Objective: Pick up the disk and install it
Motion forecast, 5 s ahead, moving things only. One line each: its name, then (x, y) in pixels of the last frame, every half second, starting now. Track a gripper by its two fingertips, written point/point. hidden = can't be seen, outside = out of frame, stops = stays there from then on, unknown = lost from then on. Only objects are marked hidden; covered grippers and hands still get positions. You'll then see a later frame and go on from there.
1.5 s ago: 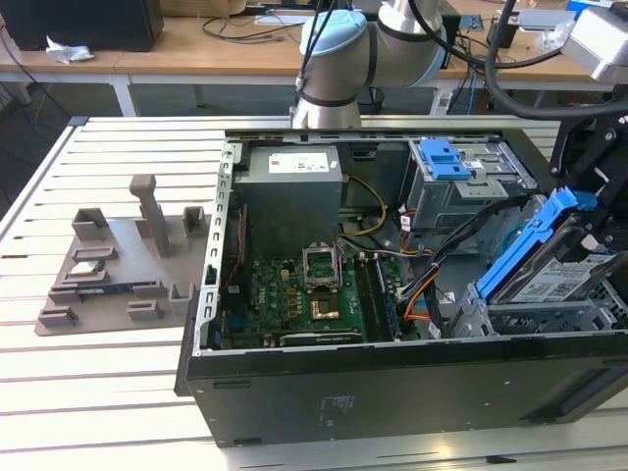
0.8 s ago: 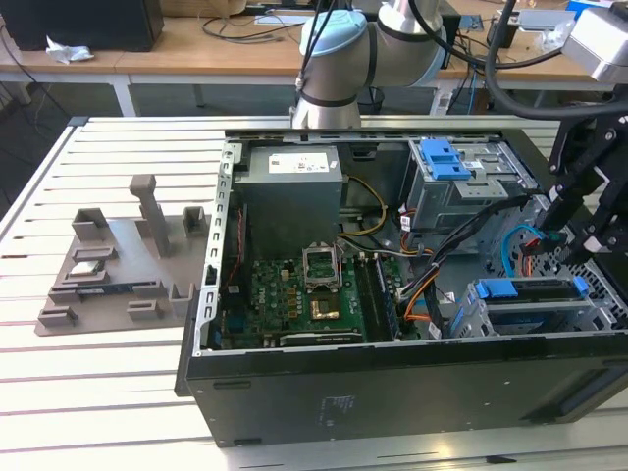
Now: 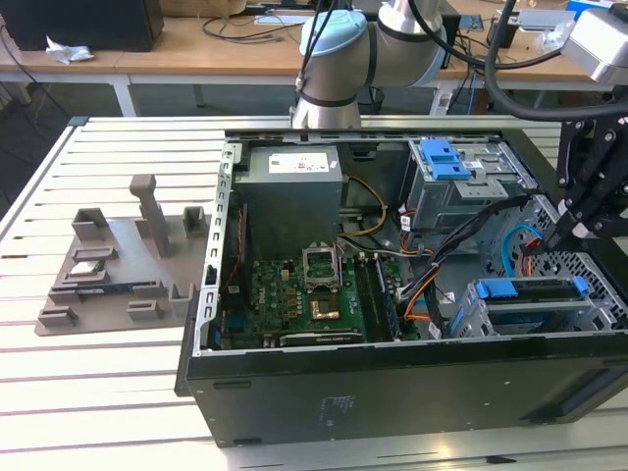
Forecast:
black two-finger gripper: (545, 245)/(551, 250) (545, 245)/(551, 250) (546, 245)/(552, 250) (549, 246)/(555, 251) (554, 247)/(560, 252) (562, 246)/(568, 251) (563, 245)/(569, 251) (563, 245)/(569, 251) (563, 245)/(569, 251) (562, 244)/(575, 254) (556, 238)/(575, 253)

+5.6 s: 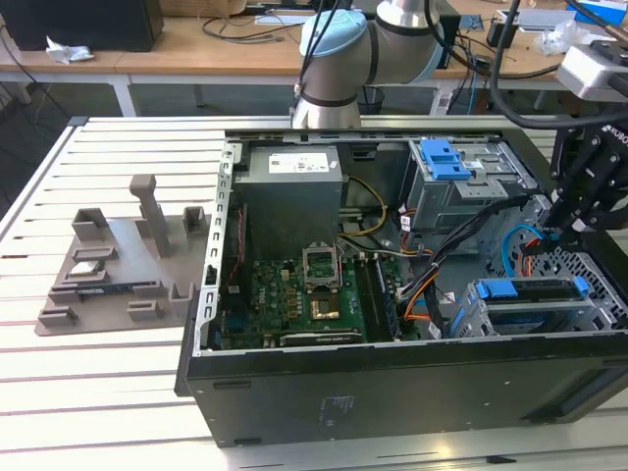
red and orange power cable: (533, 252) (533, 252) (531, 252) (533, 255) (541, 263) (541, 265) stops
black two-finger gripper: (544, 227)/(563, 242) (542, 232)/(562, 246) (542, 239)/(555, 249) (545, 252)/(552, 258) (550, 271)/(557, 277) (549, 276)/(556, 282) (546, 276)/(553, 282) stops

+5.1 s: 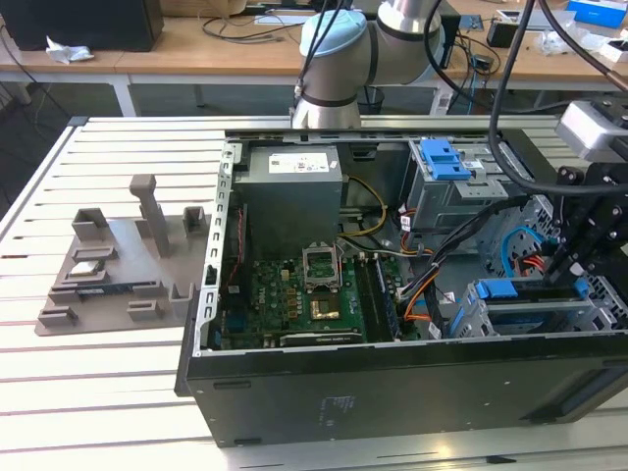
black two-finger gripper: (543, 280)/(549, 286) (542, 277)/(549, 282) (542, 276)/(549, 282) (543, 278)/(550, 284) (543, 279)/(550, 285) (542, 280)/(549, 286) (541, 279)/(550, 287) (543, 274)/(554, 283) (557, 253)/(564, 260) (558, 242)/(568, 252) (552, 236)/(568, 255)

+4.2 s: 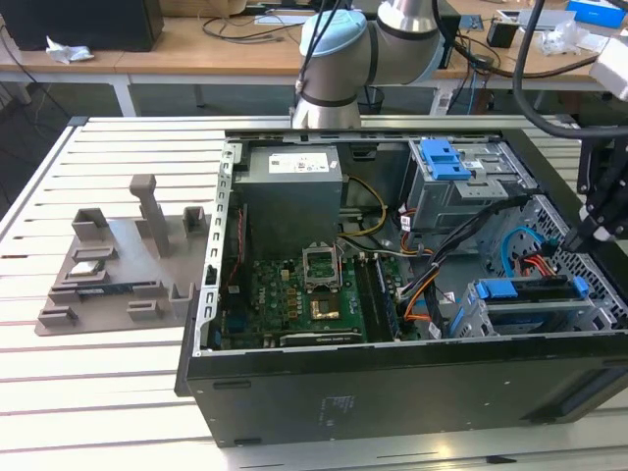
black two-finger gripper: (562, 245)/(568, 251) (556, 240)/(568, 253) (550, 234)/(567, 255) (544, 232)/(566, 258) (542, 242)/(560, 264) (539, 253)/(553, 269) (536, 263)/(547, 274) (534, 274)/(541, 280) (531, 277)/(538, 283) stops

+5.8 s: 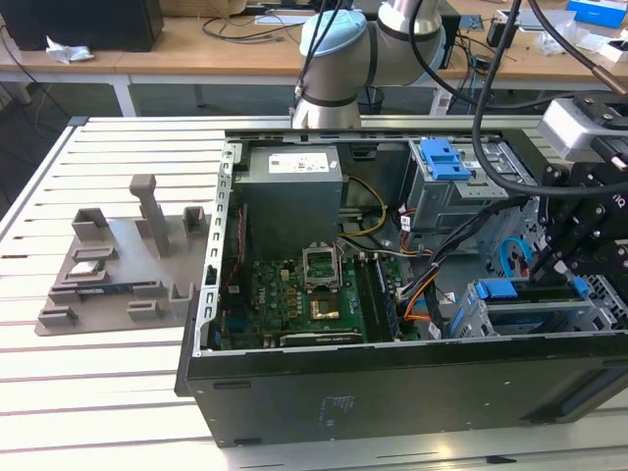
black two-finger gripper: (529, 279)/(536, 285) (530, 278)/(536, 284) (529, 278)/(536, 284) (529, 279)/(536, 285) (530, 279)/(537, 285) (531, 280)/(538, 285) (530, 280)/(537, 286) (529, 281)/(536, 287) (530, 276)/(539, 285) (533, 266)/(545, 281) (540, 252)/(550, 263)

